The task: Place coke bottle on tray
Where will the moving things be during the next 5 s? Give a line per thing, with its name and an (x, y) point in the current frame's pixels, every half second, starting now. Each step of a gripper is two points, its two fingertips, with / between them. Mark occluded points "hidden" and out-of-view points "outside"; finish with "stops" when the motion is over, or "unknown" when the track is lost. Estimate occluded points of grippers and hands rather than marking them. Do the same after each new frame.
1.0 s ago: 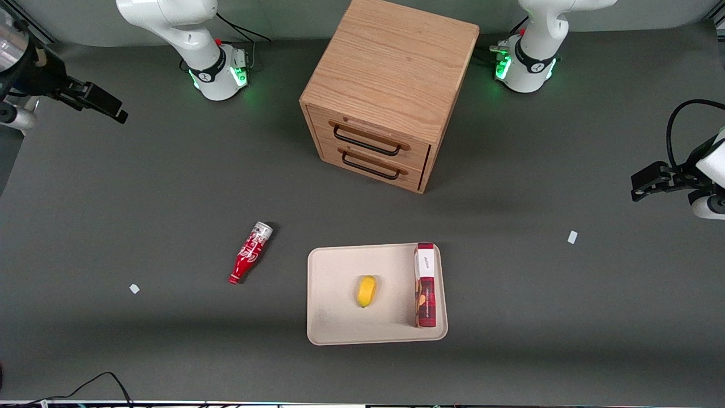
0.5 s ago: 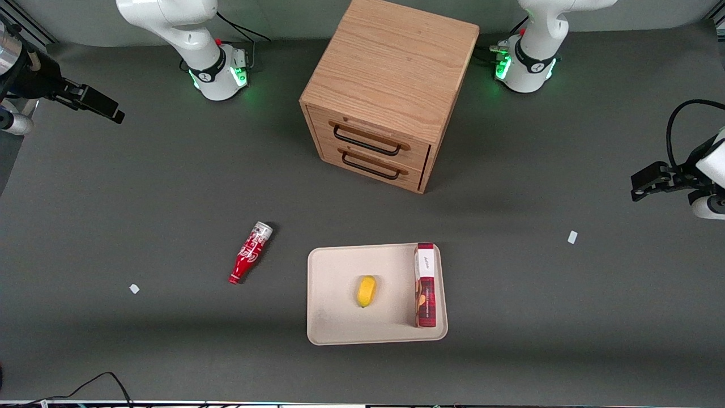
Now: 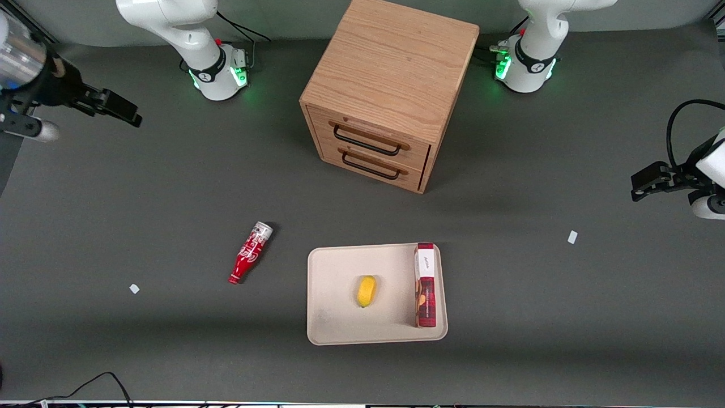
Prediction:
red coke bottle: (252, 252) (252, 252) (252, 252) (252, 252) (253, 251) (265, 261) (278, 274) (304, 288) (322, 295) (333, 296) (344, 300)
gripper: (98, 113)/(139, 124) (180, 189)/(211, 209) (235, 230)/(258, 250) (244, 239)/(265, 256) (251, 243)/(264, 253) (235, 235)/(251, 245) (252, 251)/(272, 256) (306, 286)/(323, 290) (318, 286)/(334, 290) (310, 286)/(337, 294) (258, 262)/(293, 271)

